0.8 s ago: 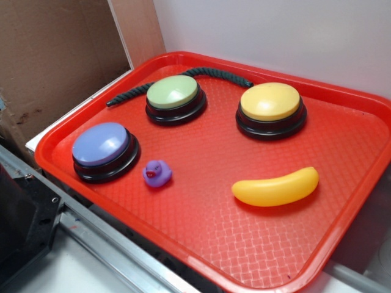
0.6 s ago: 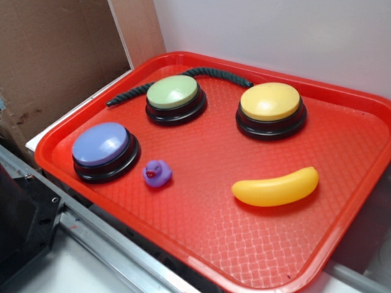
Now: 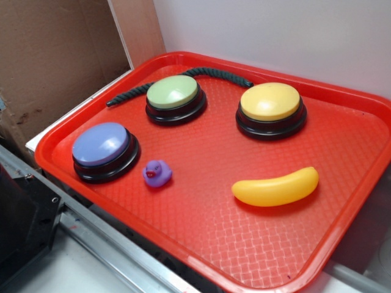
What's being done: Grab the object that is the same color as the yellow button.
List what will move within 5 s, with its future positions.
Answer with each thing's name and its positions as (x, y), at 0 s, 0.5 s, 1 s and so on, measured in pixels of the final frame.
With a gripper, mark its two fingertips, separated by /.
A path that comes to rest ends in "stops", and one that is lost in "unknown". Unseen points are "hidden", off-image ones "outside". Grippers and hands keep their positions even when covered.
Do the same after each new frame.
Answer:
robot's right gripper: outside outside outside/(256, 16) (238, 53)/(251, 86) (245, 102)/(248, 146) (242, 107)/(244, 152) (267, 156)/(255, 192) (282, 169)/(269, 210) (277, 187)/(268, 227) (278, 192)/(274, 216) (243, 164)/(253, 189)

